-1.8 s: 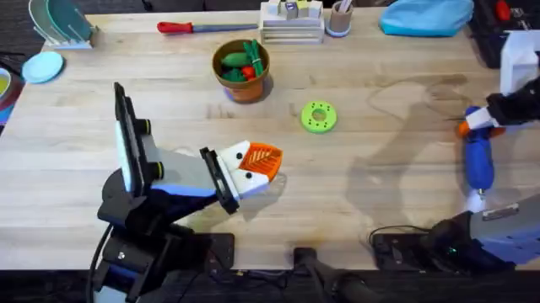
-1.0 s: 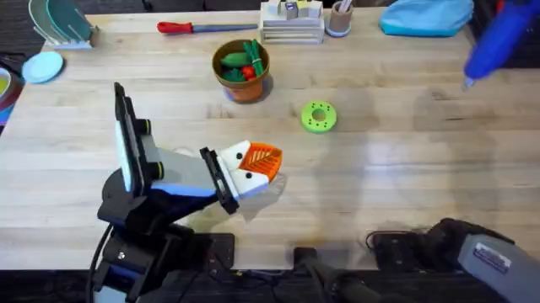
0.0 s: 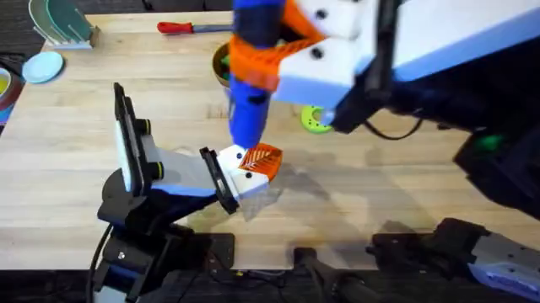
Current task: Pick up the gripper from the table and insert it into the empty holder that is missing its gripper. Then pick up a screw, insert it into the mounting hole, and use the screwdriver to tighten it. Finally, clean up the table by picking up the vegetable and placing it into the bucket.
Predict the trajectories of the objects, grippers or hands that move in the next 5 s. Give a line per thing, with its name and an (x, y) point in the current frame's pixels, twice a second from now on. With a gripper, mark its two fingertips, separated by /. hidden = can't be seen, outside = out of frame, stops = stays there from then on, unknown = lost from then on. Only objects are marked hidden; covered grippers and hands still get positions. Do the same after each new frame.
blue electric screwdriver: (256, 57) (241, 65) (231, 70) (227, 74) (225, 67) (230, 72) (230, 76) (234, 40) (327, 37) (381, 78) (424, 114)
right gripper: (239, 35)/(230, 56) (225, 45)/(217, 63) (215, 51)/(207, 68) (210, 53)/(203, 69) (207, 47)/(200, 63) (213, 51)/(207, 67) (213, 54)/(208, 71) (216, 13)/(209, 34) (321, 3)/(316, 15) (371, 55)/(363, 71) (410, 98)/(401, 118)

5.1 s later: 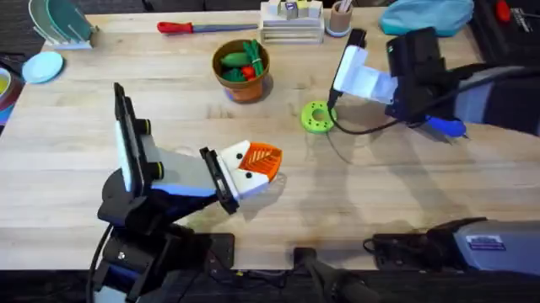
left gripper: (281, 150)/(282, 154) (281, 150)/(282, 154) (271, 136)/(292, 170) (267, 124)/(294, 169) (194, 102)/(244, 114) (192, 91)/(218, 103) (198, 84)/(211, 101) (177, 120)/(162, 156) (165, 134)/(144, 174) (164, 143)/(145, 175) (160, 153)/(145, 171)
right gripper: (408, 101)/(400, 121) (406, 102)/(399, 122) (402, 85)/(388, 127) (397, 82)/(374, 104) (395, 79)/(368, 100) (392, 77)/(364, 97) stops

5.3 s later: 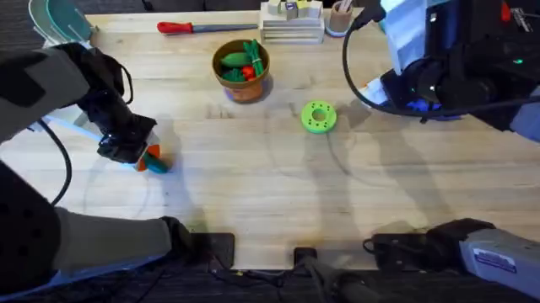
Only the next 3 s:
dark green toy cucumber: (153, 162) (148, 134) (201, 67) (232, 60) (239, 62) stops
left gripper: (158, 157)/(145, 168) (154, 127)/(139, 140) (208, 57)/(192, 68) (239, 51)/(223, 63) (248, 43)/(224, 64) (249, 35)/(213, 57) (246, 34)/(201, 48)
right gripper: (392, 77)/(364, 97) (392, 77)/(364, 97) (392, 77)/(364, 97) (392, 77)/(364, 97) (393, 77)/(365, 98) (397, 65)/(370, 85) (403, 46)/(377, 65)

